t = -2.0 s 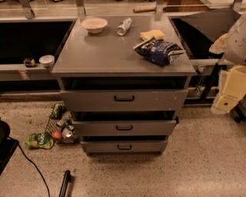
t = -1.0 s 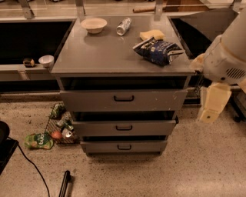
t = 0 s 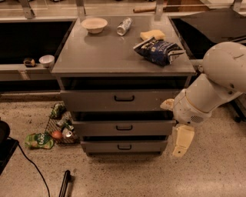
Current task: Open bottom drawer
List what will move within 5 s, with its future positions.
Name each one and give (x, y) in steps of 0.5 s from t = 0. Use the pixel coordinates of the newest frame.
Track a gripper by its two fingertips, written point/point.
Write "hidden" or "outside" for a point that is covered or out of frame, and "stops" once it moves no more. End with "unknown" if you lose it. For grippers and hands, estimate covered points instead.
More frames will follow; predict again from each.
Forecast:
robot gripper with yellow fingers: (161, 107)/(175, 157) (158, 109)/(172, 159) (149, 118)/(161, 167) (139, 128)/(151, 174) (131, 137)/(144, 181) (132, 139)/(145, 182) (132, 144)/(147, 187) (135, 149)/(150, 187) (136, 151)/(151, 186) (137, 152)/(150, 185) (139, 149)/(150, 182)

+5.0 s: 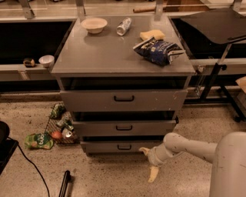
grey drawer with black handle: (124, 146) (124, 146) (124, 146) (124, 146) (124, 146) (124, 146) (124, 146) (124, 146) (124, 146) (124, 148) (124, 151)
robot gripper with yellow fingers: (139, 149)/(150, 182) (140, 146)/(149, 177) (140, 144)/(149, 175) (141, 143)/(149, 174) (140, 141)/(150, 171) (140, 138)/(148, 168) (141, 137)/(146, 166) (141, 137)/(145, 164) (140, 139)/(143, 163) (140, 144)/(141, 160) (138, 152)/(139, 157)

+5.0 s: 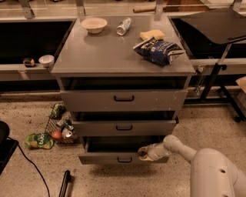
grey drawer with black handle: (124, 151) (124, 153) (124, 153) (124, 153) (124, 153) (124, 153) (124, 153) (124, 154) (124, 156) (124, 159) (125, 160)
robot gripper with yellow fingers: (138, 152)/(139, 157) (137, 154)/(138, 159) (136, 155)/(137, 160) (136, 153)/(138, 164) (136, 147)/(141, 173) (136, 147)/(144, 178) (136, 153)/(147, 184) (135, 156)/(143, 183) (135, 160)/(138, 177) (135, 167)/(139, 182) (135, 170)/(143, 188)

